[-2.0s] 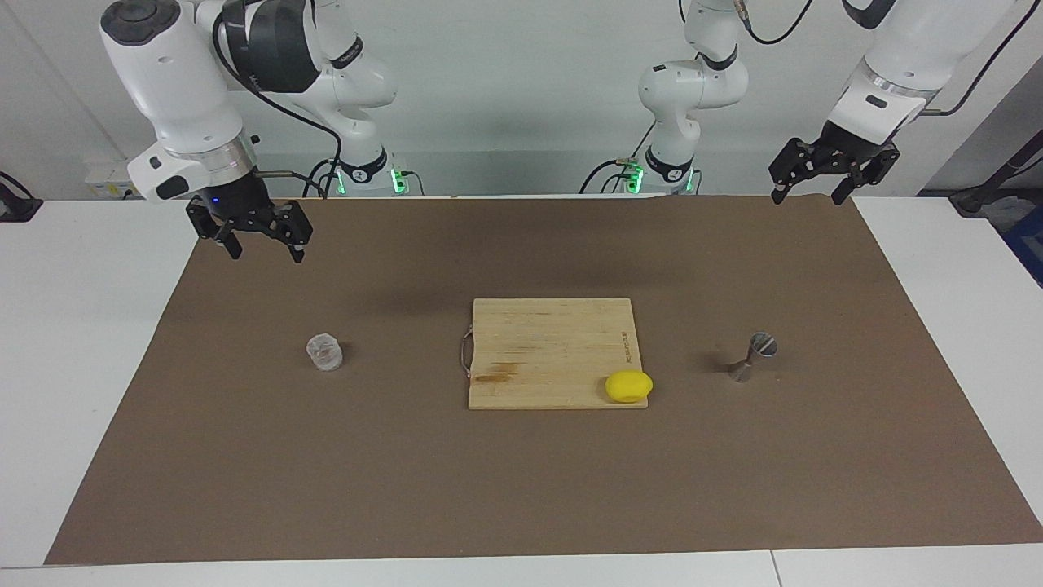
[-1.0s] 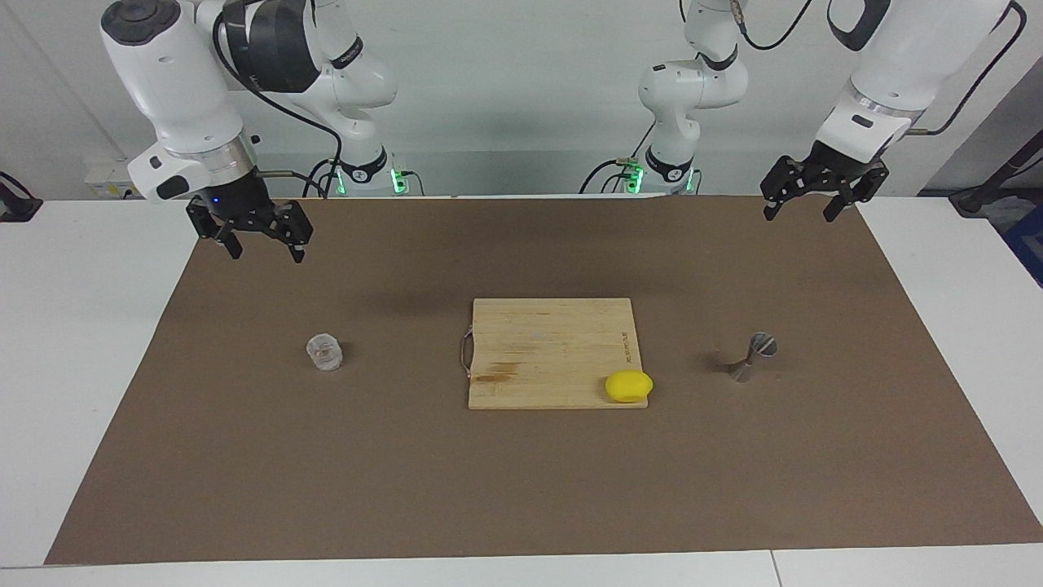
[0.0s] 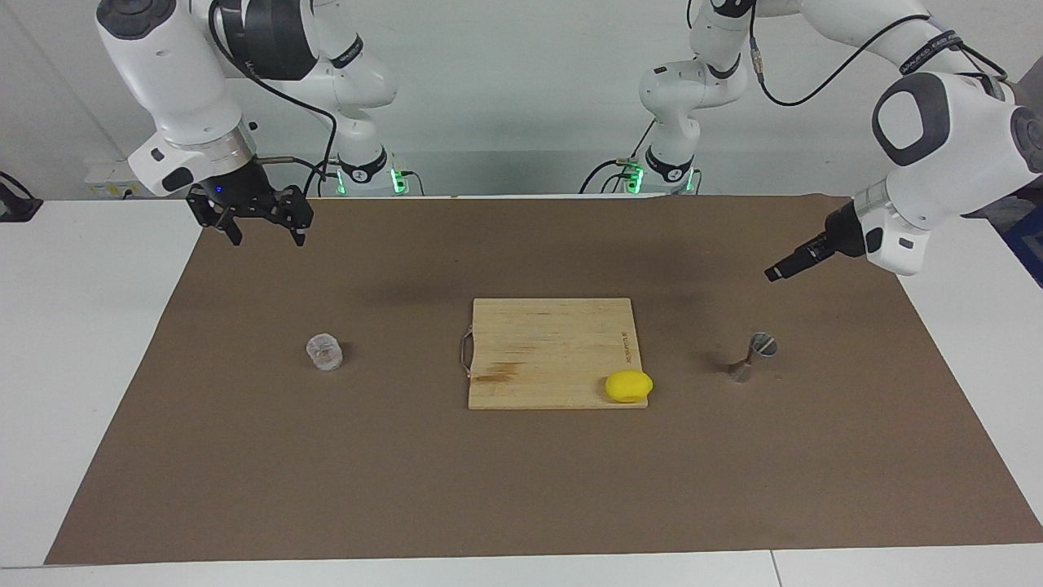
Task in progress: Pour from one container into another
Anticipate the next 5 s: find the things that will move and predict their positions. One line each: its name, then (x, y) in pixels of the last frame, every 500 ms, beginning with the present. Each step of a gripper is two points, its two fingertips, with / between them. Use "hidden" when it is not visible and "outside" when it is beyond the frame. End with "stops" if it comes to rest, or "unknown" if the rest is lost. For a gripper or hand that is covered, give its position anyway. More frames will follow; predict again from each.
metal jigger: (753, 357) (753, 357) (753, 357) (753, 357) (753, 357) (753, 357) (753, 357) (753, 357) (753, 357) (738, 349) (666, 342)
robot's left gripper: (772, 276)/(802, 256) (796, 301)/(794, 268) (802, 327)/(778, 287) (810, 349)/(777, 309) (784, 353)/(753, 315) (779, 357)/(749, 320) (774, 359)/(746, 326) (773, 361)/(746, 329) (774, 361)/(748, 333) (755, 349)/(739, 328) (697, 334)/(685, 311)
robot's right gripper: (241, 241)/(299, 242) (246, 240)/(305, 241) (245, 242)/(304, 242) (242, 244)/(301, 246) (244, 260)/(300, 267) (246, 280)/(294, 295) (252, 304)/(289, 330) (255, 326)/(271, 361) (269, 340)/(269, 380) (283, 338)/(276, 380) (296, 341)/(290, 381)

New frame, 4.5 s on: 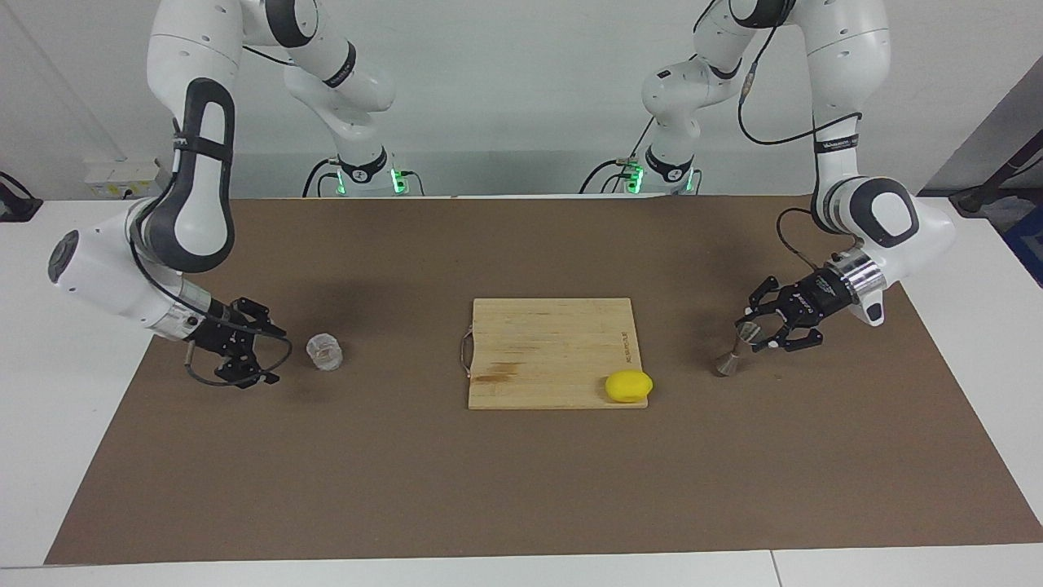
metal jigger: (738, 349) (666, 342) (595, 335) (550, 339) (521, 343) (513, 344) stops
small clear glass: (324, 351) (324, 351) (324, 351) (324, 351) (324, 351) (324, 351) (324, 353) (323, 351) (341, 342) (378, 338) (429, 332)
robot's left gripper: (755, 350)/(739, 328) (697, 334)/(686, 311) (612, 328)/(602, 305) (550, 339)/(536, 318) (522, 346)/(509, 325) (516, 347)/(503, 326) (520, 351)/(500, 318) (505, 325)/(488, 285) (570, 310)/(570, 270) (652, 322)/(663, 289) (715, 317)/(746, 297)
robot's right gripper: (282, 338)/(276, 380) (295, 341)/(290, 381) (313, 338)/(306, 377) (324, 340)/(314, 379) (328, 340)/(318, 379) (331, 343)/(319, 380) (334, 349)/(326, 375) (333, 351)/(326, 371) (346, 342)/(339, 363) (383, 337)/(379, 360) (430, 331)/(428, 355)

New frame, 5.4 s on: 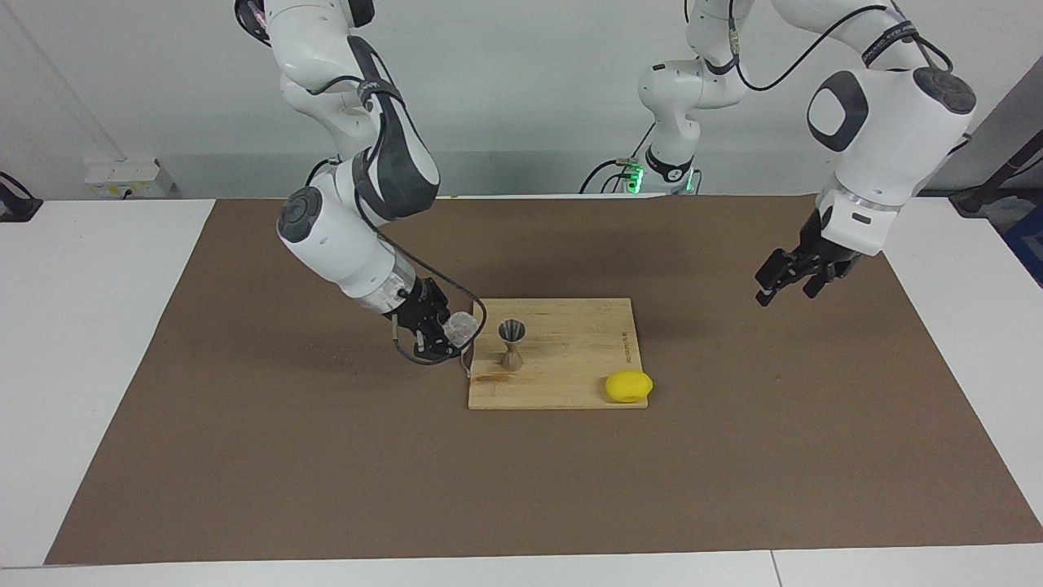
small clear glass: (460, 329) (482, 330) (491, 334) (487, 333) (482, 333) (482, 332) (483, 330) (485, 329) (481, 330) (449, 337) (406, 339)
robot's left gripper: (766, 301)/(809, 293) (781, 236)/(836, 234) (780, 210)/(835, 209) (777, 207)/(832, 207) (767, 216)/(821, 217) stops
robot's right gripper: (456, 330)/(456, 354) (473, 331)/(475, 354) (480, 336)/(485, 358) (474, 332)/(481, 354) (470, 331)/(479, 352) (472, 330)/(482, 350) (472, 326)/(482, 347) (476, 325)/(484, 346) (470, 328)/(475, 351) (441, 339)/(443, 364) (397, 340)/(398, 363)

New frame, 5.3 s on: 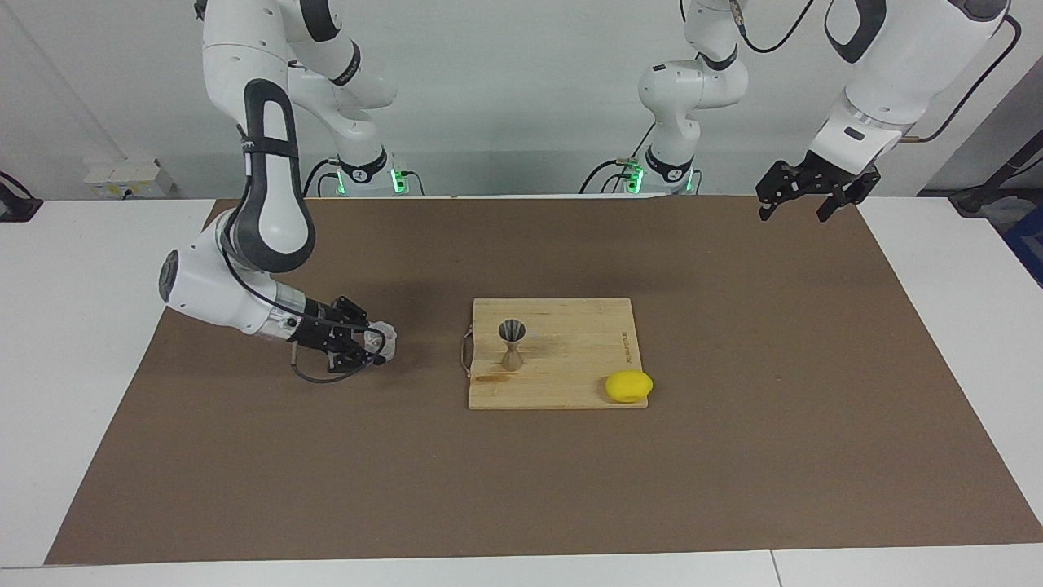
robot's right gripper: (383, 339)/(383, 361) (374, 339)/(375, 360) (368, 342)/(368, 362) (373, 342)/(374, 361) (365, 334)/(365, 371) (325, 320)/(335, 353) (326, 313)/(355, 336) (333, 310)/(373, 325) (292, 288)/(340, 302) (247, 258)/(303, 267) (249, 232)/(305, 241)

